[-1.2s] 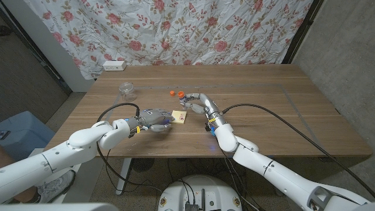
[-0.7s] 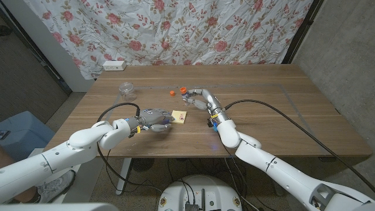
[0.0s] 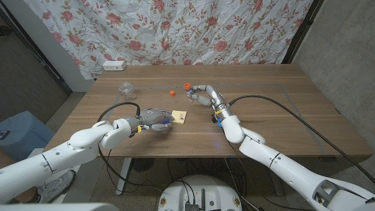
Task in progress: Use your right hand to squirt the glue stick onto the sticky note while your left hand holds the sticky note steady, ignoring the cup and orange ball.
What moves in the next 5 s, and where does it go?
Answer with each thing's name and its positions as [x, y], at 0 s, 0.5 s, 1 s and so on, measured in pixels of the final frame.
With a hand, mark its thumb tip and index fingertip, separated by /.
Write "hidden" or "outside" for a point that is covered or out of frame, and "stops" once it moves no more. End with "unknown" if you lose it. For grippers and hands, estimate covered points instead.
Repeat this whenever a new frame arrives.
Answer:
glue stick with orange end: [189, 93] [193, 90] [195, 89] [197, 88] [202, 86] [205, 86] [208, 87] [210, 87] [213, 88] [216, 90] [218, 92]
left robot hand: [171, 124]/[175, 119] [171, 124]/[175, 118] [170, 123]/[174, 117] [169, 120]/[173, 114] [167, 115]/[171, 108] [165, 108]/[169, 102] [163, 101]/[165, 95] [160, 95]/[161, 90] [158, 89]/[157, 85] [156, 86]/[155, 82] [152, 84]/[152, 81]
right robot hand: [192, 96]/[187, 91] [195, 94]/[190, 89] [197, 93]/[192, 88] [200, 91]/[195, 87] [204, 90]/[199, 86] [207, 89]/[202, 86] [209, 89]/[205, 86] [211, 90]/[207, 87] [213, 90]/[210, 87] [216, 92]/[212, 89] [218, 94]/[215, 91]

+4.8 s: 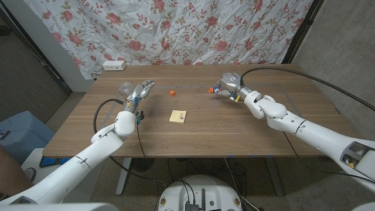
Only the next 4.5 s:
glue stick with orange end: [217, 91] [220, 93] [221, 95] [221, 96] stops
left robot hand: [154, 84]/[154, 81] [150, 83]/[150, 81] [148, 83]/[149, 80] [146, 83]/[147, 80] [145, 83]/[147, 80] [145, 83]/[146, 80] [143, 83]/[144, 80] stops
right robot hand: [217, 93]/[214, 90] [219, 96]/[216, 92] [220, 98]/[217, 93] [221, 99]/[218, 94] [221, 100]/[218, 92] [220, 101]/[216, 90] [219, 103]/[214, 87] [218, 97]/[215, 83] [216, 91]/[215, 78] [216, 84]/[218, 74]

